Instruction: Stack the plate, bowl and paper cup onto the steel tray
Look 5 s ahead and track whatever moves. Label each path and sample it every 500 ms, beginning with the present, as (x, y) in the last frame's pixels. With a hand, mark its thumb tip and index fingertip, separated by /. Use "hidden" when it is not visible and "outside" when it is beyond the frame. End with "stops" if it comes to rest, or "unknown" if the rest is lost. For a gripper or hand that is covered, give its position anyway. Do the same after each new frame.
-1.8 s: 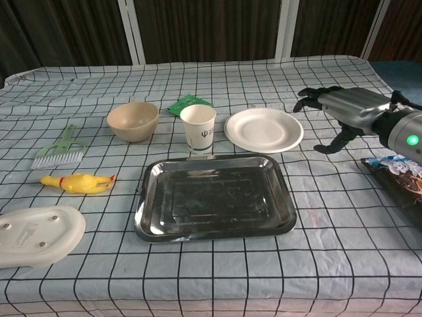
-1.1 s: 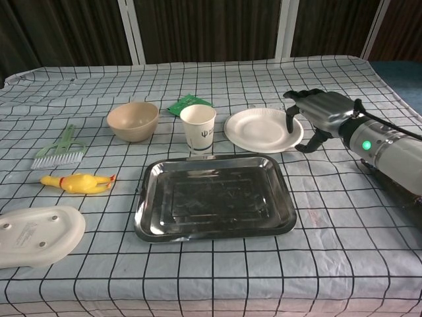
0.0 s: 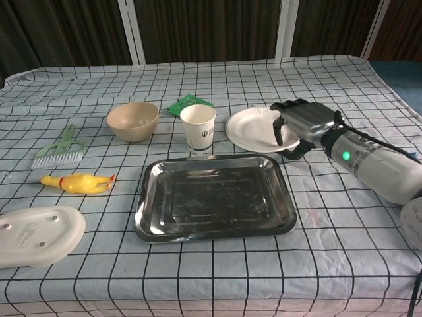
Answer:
white paper plate: (265, 129) (259, 136) (221, 169) (198, 195) (204, 199) (209, 199) stops
left robot hand: outside outside outside outside outside outside (0, 144)/(18, 92) (84, 136)/(108, 89) (136, 140)/(154, 106) (132, 142)/(143, 118) (131, 135)/(135, 120)
right robot hand: (281, 150)/(280, 145) (279, 142)/(277, 137) (246, 178)/(243, 173) (230, 212)/(225, 207) (248, 218)/(208, 173) (293, 192)/(243, 139) outside outside outside outside outside

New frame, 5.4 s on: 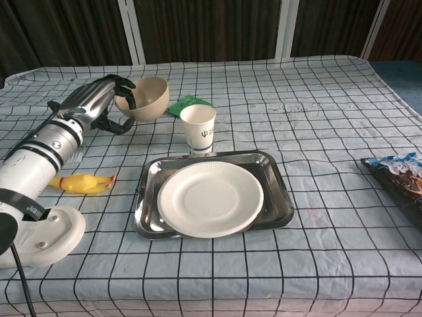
beige bowl: (142, 99) (158, 108) (193, 163) (221, 177) (225, 183) stops
white paper cup: (198, 129) (198, 129) (198, 129) (198, 129) (198, 129) (198, 129) (198, 129) (198, 129) (198, 129) (201, 125) (208, 117)
left robot hand: (133, 119)/(133, 108) (142, 129)/(143, 118) (170, 196)/(173, 185) (199, 204)/(202, 195) (183, 192)/(207, 150) (133, 172)/(163, 108) outside outside outside outside outside
right robot hand: outside outside outside outside outside outside (356, 119)/(333, 69) (249, 127)/(237, 99) (215, 133)/(208, 115) (206, 129)/(205, 117) (212, 120)/(211, 106)

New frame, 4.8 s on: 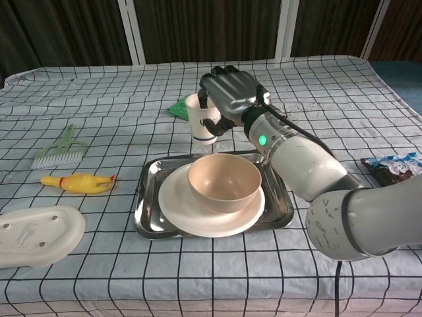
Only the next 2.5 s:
white paper cup: (204, 118) (216, 114) (227, 153) (226, 173) stops
right robot hand: (204, 121)/(204, 108) (224, 120)/(221, 104) (237, 162)/(233, 148) (237, 182)/(231, 169) (259, 178)/(237, 146) (289, 170)/(249, 108)

